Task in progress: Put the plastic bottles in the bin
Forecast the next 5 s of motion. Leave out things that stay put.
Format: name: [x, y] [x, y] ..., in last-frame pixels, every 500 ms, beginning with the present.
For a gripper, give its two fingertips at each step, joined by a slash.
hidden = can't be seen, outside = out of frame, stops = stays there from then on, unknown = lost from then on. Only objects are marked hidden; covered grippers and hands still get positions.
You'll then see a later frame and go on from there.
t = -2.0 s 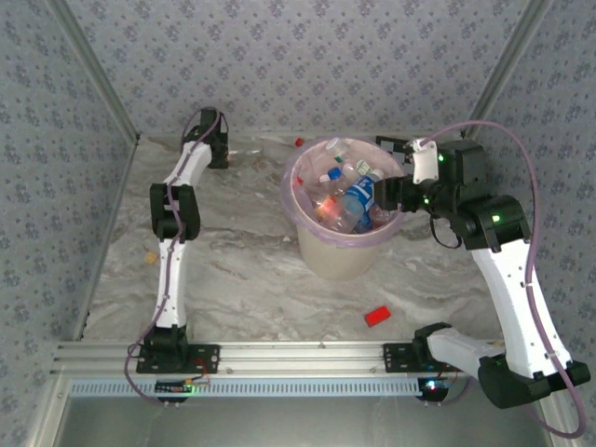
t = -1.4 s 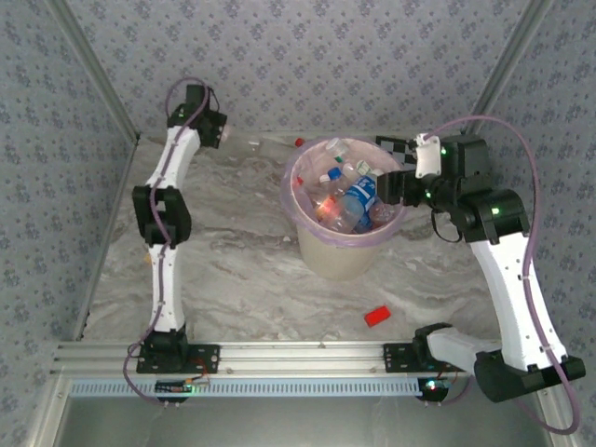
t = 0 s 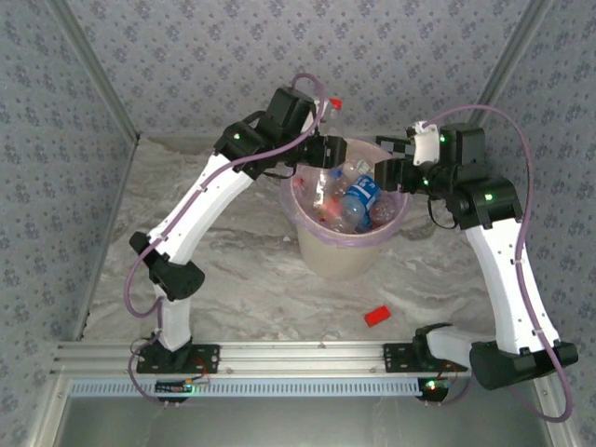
red-label cola bottle: [327, 158] [333, 172] [336, 181] [338, 181] [343, 181] [347, 181] stops
blue-label water bottle: [356, 202] [356, 203] [356, 203] [357, 204] [361, 203] [366, 204] [368, 204] [367, 203] [367, 203] [368, 202] [369, 199]
robot's left gripper: [315, 144]/[339, 147] [309, 141]/[331, 146] [307, 165]/[322, 167] [312, 171]/[324, 173] [320, 174]/[331, 175] [322, 174]/[337, 177] [314, 168]/[331, 171] [323, 172]/[335, 174] [331, 172]/[343, 174] [326, 170]/[338, 171] [327, 170]/[338, 171]
robot's right gripper: [379, 168]/[406, 165] [364, 163]/[389, 159] [346, 157]/[367, 150] [350, 166]/[368, 159] [375, 164]/[396, 160] [380, 161]/[403, 160] [377, 186]/[402, 188] [361, 193]/[382, 196] [379, 172]/[394, 174] [365, 191]/[389, 195] [368, 190]/[381, 193]

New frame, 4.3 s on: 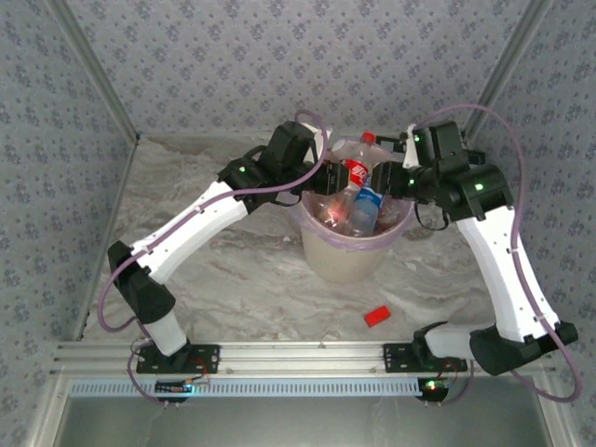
cream bin with purple liner: [348, 209] [348, 208] [348, 207] [348, 207] [348, 207] [347, 207] [345, 207] [342, 208] [336, 208] [322, 209] [255, 209]
red-label cola bottle: [350, 183] [349, 182] [349, 182] [357, 189] [362, 193] [358, 193] [354, 193] [349, 193] [344, 192] [331, 190] [268, 187]
blue-label water bottle: [367, 203] [368, 200] [370, 193] [373, 164] [329, 176] [325, 180] [324, 184] [321, 187] [316, 190] [302, 192] [237, 197]
orange-label bottle: [337, 213] [337, 212] [337, 211] [335, 211] [335, 211] [334, 212] [332, 213] [329, 214] [323, 216] [309, 217] [239, 221]
clear white-capped bottle: [350, 158] [350, 157] [349, 157] [348, 158] hidden hidden hidden [341, 162] [334, 163] [319, 164] [249, 164]
robot's left gripper: [333, 170]/[345, 172] [326, 170]/[338, 171] [328, 171]/[340, 172] [317, 167]/[335, 167] [259, 153]/[279, 150] [272, 162]/[293, 159] [287, 169]/[308, 167] [283, 167]/[305, 164] [279, 159]/[302, 156] [262, 172]/[283, 168] [171, 186]/[190, 171]
robot's right gripper: [377, 179]/[396, 181] [362, 192]/[381, 196] [377, 179]/[390, 181] [381, 153]/[392, 153] [331, 168]/[340, 165] [348, 165]/[368, 158] [351, 182]/[366, 177] [355, 177]/[377, 172] [394, 168]/[418, 170] [365, 187]/[382, 188] [289, 179]/[306, 178]

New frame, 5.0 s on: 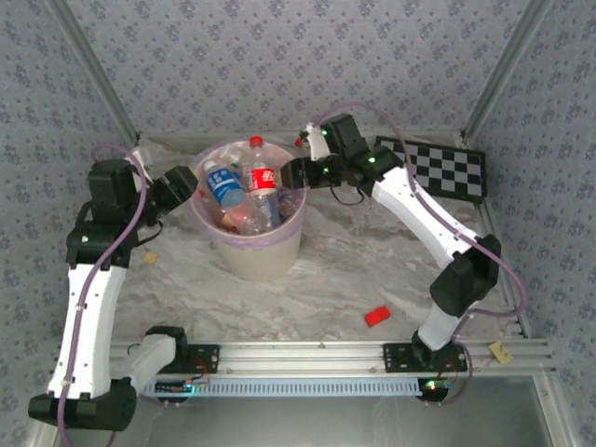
cream bin with purple liner: [250, 210] [249, 209] [248, 208] [248, 208] [250, 207] [262, 207] [273, 206] [284, 207] stops
red-label cola bottle: [264, 186] [264, 186] [264, 186] [267, 183] [269, 182] [280, 180] [292, 180] [302, 182] [298, 184] [294, 184] [290, 184]
red-label cola bottle: [330, 160] [330, 160] [330, 160] [329, 160] [327, 158] [340, 140] [348, 120] [317, 136] [311, 155] [305, 161] [304, 166]
blue-label water bottle: [233, 197] [233, 195] [234, 193] [238, 188] [241, 189] [254, 193] [267, 193] [279, 195] [276, 196] [274, 196] [269, 194]
orange-label bottle: [235, 221] [234, 221] [234, 220] [237, 216] [239, 216] [249, 217] [260, 217] [271, 218] stops
clear white-capped bottle: [244, 164] [239, 164] [240, 163] [242, 159] [244, 159] [253, 159] [264, 159] [274, 161] [271, 162] [265, 163] [264, 162]
robot's left gripper: [170, 188]/[189, 174] [175, 201]/[194, 187] [189, 204]/[207, 193] [191, 204]/[209, 194] [192, 204]/[210, 194] [205, 203]/[223, 196] [218, 203]/[237, 196] [233, 202]/[254, 196] [217, 191]/[242, 183] [218, 187]/[244, 179] [214, 178]/[241, 171]
robot's right gripper: [284, 177]/[302, 176] [338, 135]/[366, 131] [331, 153]/[358, 141] [317, 168]/[340, 157] [323, 167]/[335, 162] [337, 147]/[347, 144] [353, 125]/[364, 125] [312, 153]/[324, 152] [307, 168]/[320, 167] [300, 174]/[314, 170] [300, 175]/[327, 164]

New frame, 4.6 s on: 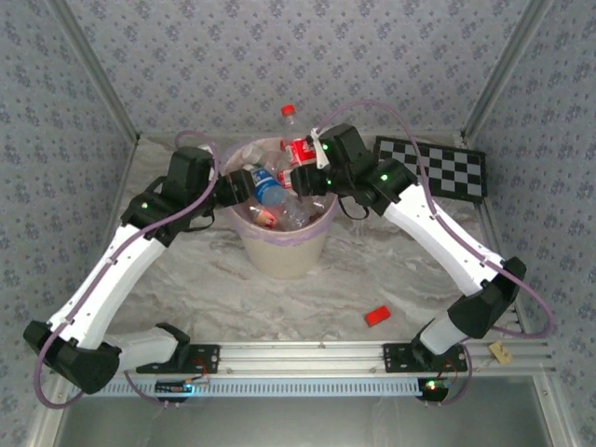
red-label cola bottle: [293, 184] [289, 184] [284, 184] [281, 184] stops
red-label cola bottle: [304, 162] [304, 167] [304, 173] stops
blue-label water bottle: [274, 196] [267, 194] [261, 192] [256, 191] [251, 190] [247, 189] stops
robot's left gripper: [219, 185]/[244, 177] [213, 178]/[241, 171] [211, 177]/[239, 171] [209, 174]/[237, 167] [211, 174]/[239, 167] [208, 160]/[241, 154] [166, 154]/[207, 146] [126, 226]/[162, 210] [143, 233]/[176, 221] [158, 218]/[190, 210] [160, 215]/[192, 208]
robot's right gripper: [296, 178]/[317, 173] [302, 170]/[327, 158] [310, 183]/[325, 175] [304, 188]/[320, 180] [309, 165]/[326, 158] [304, 165]/[322, 158] [353, 152]/[381, 147] [392, 207]/[428, 206] [402, 224]/[436, 227] [401, 219]/[434, 221] [403, 215]/[435, 218]

